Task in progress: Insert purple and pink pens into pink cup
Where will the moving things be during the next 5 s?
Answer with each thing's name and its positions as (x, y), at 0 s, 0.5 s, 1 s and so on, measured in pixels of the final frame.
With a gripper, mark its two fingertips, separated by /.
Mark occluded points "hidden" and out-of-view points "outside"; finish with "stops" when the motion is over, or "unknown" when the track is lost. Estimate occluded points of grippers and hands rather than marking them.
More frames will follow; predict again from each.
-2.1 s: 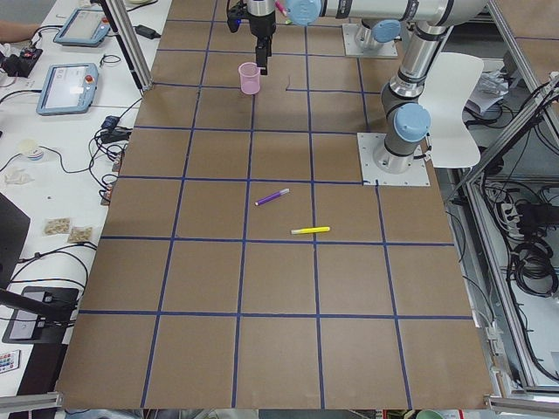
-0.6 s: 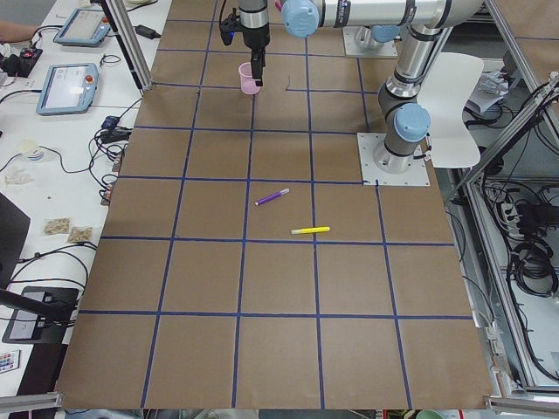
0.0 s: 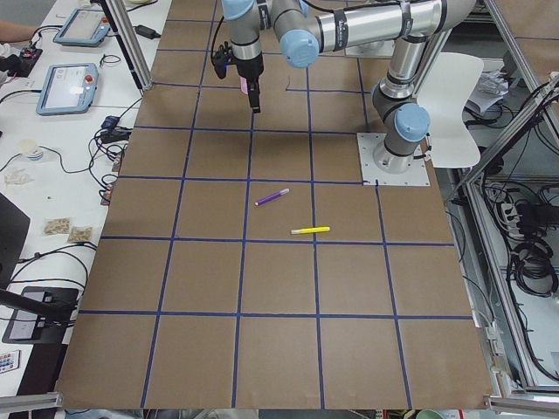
purple pen: (272, 197) (272, 197) (272, 197) (272, 197) (272, 197) (272, 197) (272, 197) (270, 194) (268, 190) (266, 185) (261, 177)
robot's left gripper: (258, 113)/(257, 94) (256, 152)/(252, 132) (257, 181)/(251, 161) (258, 200)/(253, 179) (259, 207)/(254, 188) (261, 208)/(257, 193) (261, 208)/(258, 196) (262, 208)/(259, 198) (259, 204)/(258, 201) (249, 189)/(249, 186) (238, 171)/(238, 167)
robot's right gripper: outside outside outside outside outside outside/(270, 0) (284, 3)/(271, 5) (283, 5)/(273, 6) (282, 6)/(273, 7) stops

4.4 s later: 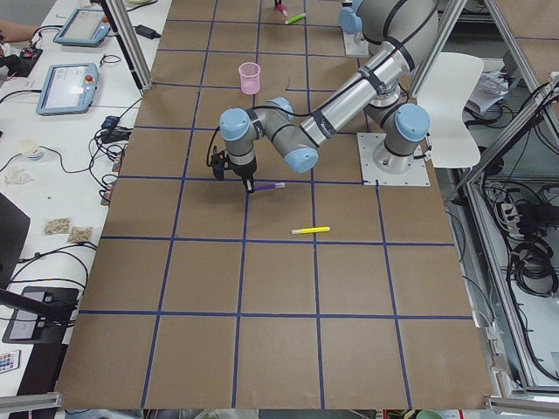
purple pen: (266, 187) (262, 178) (257, 169) (255, 165) (254, 164) (253, 164) (253, 163) (253, 163) (254, 164) (250, 159) (243, 136)
pink pen: (281, 9) hidden hidden hidden (252, 9) (250, 20) (245, 39) (247, 60) (249, 71) hidden hidden
robot's left gripper: (252, 193)/(251, 190) (239, 172)/(238, 168) (237, 169)/(237, 165) (237, 169)/(237, 165) (237, 169)/(237, 165) (237, 167)/(236, 163) (237, 167)/(237, 163) (237, 167)/(237, 163) (237, 167)/(237, 163) (235, 165)/(235, 162) (219, 136)/(219, 132)
robot's right gripper: (280, 7)/(275, 8) (279, 7)/(276, 7) outside outside outside (249, 13)/(245, 12) (245, 31)/(241, 31) (249, 47)/(245, 47) (252, 52)/(247, 52) (257, 45)/(237, 43) (258, 16)/(237, 10)

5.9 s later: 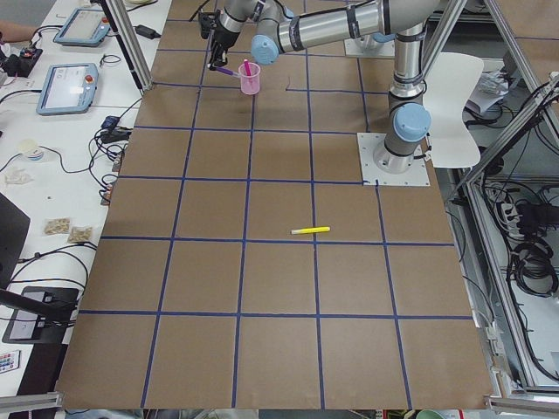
purple pen: (228, 72) (235, 61) (239, 61) (244, 65) (248, 69) (250, 73) (251, 77) stops
robot's left gripper: (212, 71)/(211, 68) (221, 61)/(220, 57) (225, 60)/(224, 57) (232, 64)/(231, 61) (235, 68)/(234, 65) (238, 69)/(237, 66) (240, 70)/(235, 56) (234, 66)/(229, 50) (231, 69)/(227, 51) (241, 83)/(240, 65) (258, 85)/(259, 67)

